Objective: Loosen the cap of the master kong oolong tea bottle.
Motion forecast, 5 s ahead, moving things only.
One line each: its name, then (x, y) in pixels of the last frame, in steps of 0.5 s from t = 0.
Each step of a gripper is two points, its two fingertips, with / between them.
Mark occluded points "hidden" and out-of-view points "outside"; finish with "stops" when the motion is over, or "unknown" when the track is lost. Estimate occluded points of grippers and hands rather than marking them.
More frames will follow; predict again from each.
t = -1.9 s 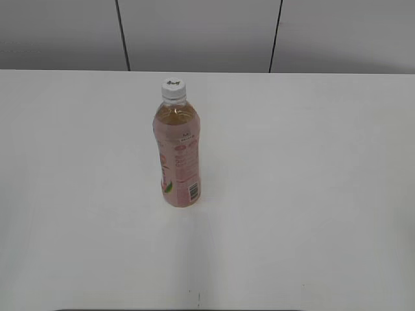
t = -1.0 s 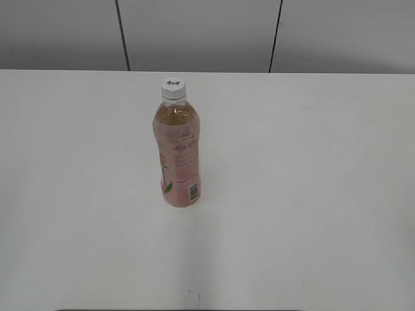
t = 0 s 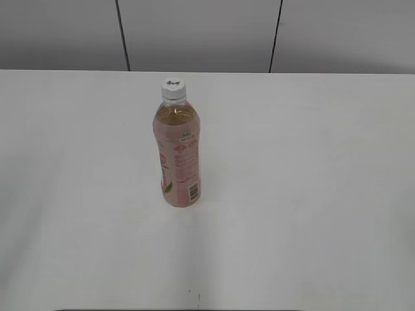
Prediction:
robot's left gripper: outside outside outside outside outside (4, 89)/(42, 99) (65, 110)/(101, 124) (122, 163)/(148, 181) (152, 138)/(176, 156) (167, 134)/(189, 152) (174, 131)/(195, 149)

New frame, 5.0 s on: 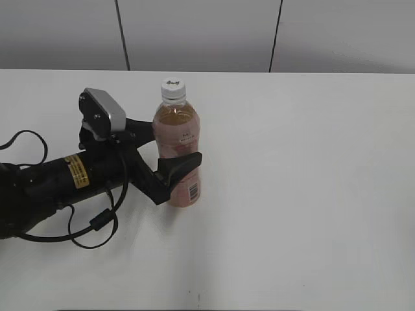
white bottle cap: (174, 87) (172, 86) (171, 84) (174, 87) (178, 89) (180, 89) (182, 92) stops
robot's left gripper: (174, 131)/(195, 149) (175, 136)/(193, 150) (177, 137)/(191, 148) (180, 140)/(194, 152) (180, 139)/(193, 153) (176, 139)/(190, 153) (179, 141)/(192, 156) stops
robot's right gripper: outside outside outside outside outside outside outside (324, 135)/(326, 91) (285, 99)/(285, 57) (226, 70)/(252, 64) (214, 68)/(246, 88)

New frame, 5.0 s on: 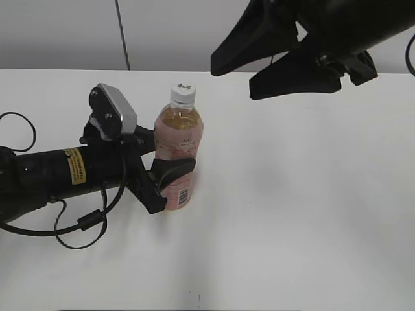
robot's right gripper: (214, 68)/(246, 88) (218, 80)/(243, 77) (220, 84)/(241, 74) (220, 84)/(241, 74) (219, 83)/(242, 75) (204, 78)/(234, 97) (171, 48)/(200, 75) (188, 66)/(217, 86) (177, 70)/(205, 90) (181, 82)/(209, 99) (176, 88)/(203, 105)

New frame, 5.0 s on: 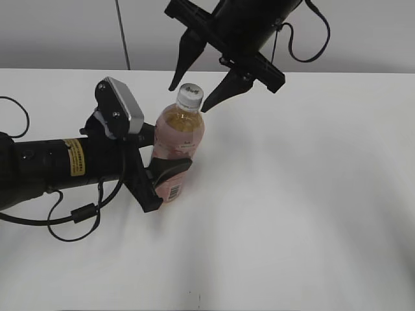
robot's right gripper: (176, 88)/(203, 106) (180, 92)/(200, 104) (182, 96)/(202, 103) (186, 100)/(201, 99) (191, 106)/(194, 94) (195, 106)/(185, 90) (192, 98)/(173, 87) (191, 94)/(173, 88) (195, 98)/(166, 88) (214, 111)/(173, 88) (174, 46)/(165, 2)

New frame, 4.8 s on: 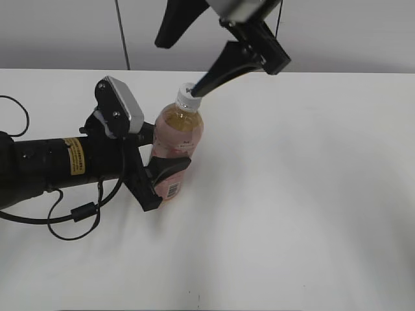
white bottle cap: (189, 95) (189, 95) (189, 95) (189, 95) (188, 93) (188, 93) (191, 96) (186, 89) (192, 58) (246, 76) (280, 130)
robot's left gripper: (176, 136)/(188, 154) (176, 136)/(188, 154) (176, 136)/(189, 153) (176, 136)/(189, 153) (176, 136)/(189, 153) (176, 136)/(188, 153) (178, 135)/(190, 153) (174, 133)/(187, 150) (175, 134)/(188, 151) (185, 129)/(198, 143) (185, 136)/(198, 150)
robot's right gripper: (196, 87)/(165, 45) (170, 22)/(214, 40) (201, 51)/(241, 78) (177, 83)/(214, 107) (171, 84)/(201, 105) (179, 90)/(199, 101) (187, 96)/(199, 89) (190, 93)/(179, 76) (194, 82)/(178, 66) (255, 34)/(257, 19) (278, 154)/(287, 146)

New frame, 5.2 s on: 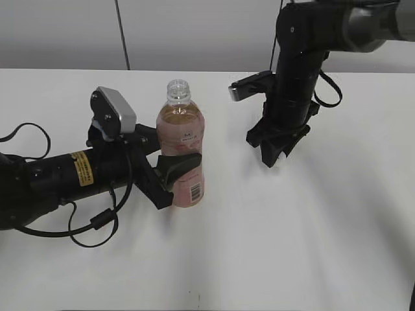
white bottle cap: (277, 159) (272, 173) stops
robot's left gripper: (184, 136)/(198, 150) (182, 127)/(199, 142) (171, 142)/(189, 157) (134, 135)/(153, 150) (51, 108)/(72, 109) (1, 92)/(28, 89) outside/(16, 79) (7, 83)/(32, 100) (0, 91)/(18, 114) outside outside
robot's right gripper: (272, 165)/(282, 158) (266, 175)/(284, 163) (268, 173)/(286, 160) (275, 160)/(296, 151) (299, 152)/(323, 145) (300, 164)/(324, 156) (294, 161)/(318, 154) (289, 158)/(312, 152) (289, 158)/(312, 151) (287, 159)/(310, 153) (301, 164)/(323, 159)

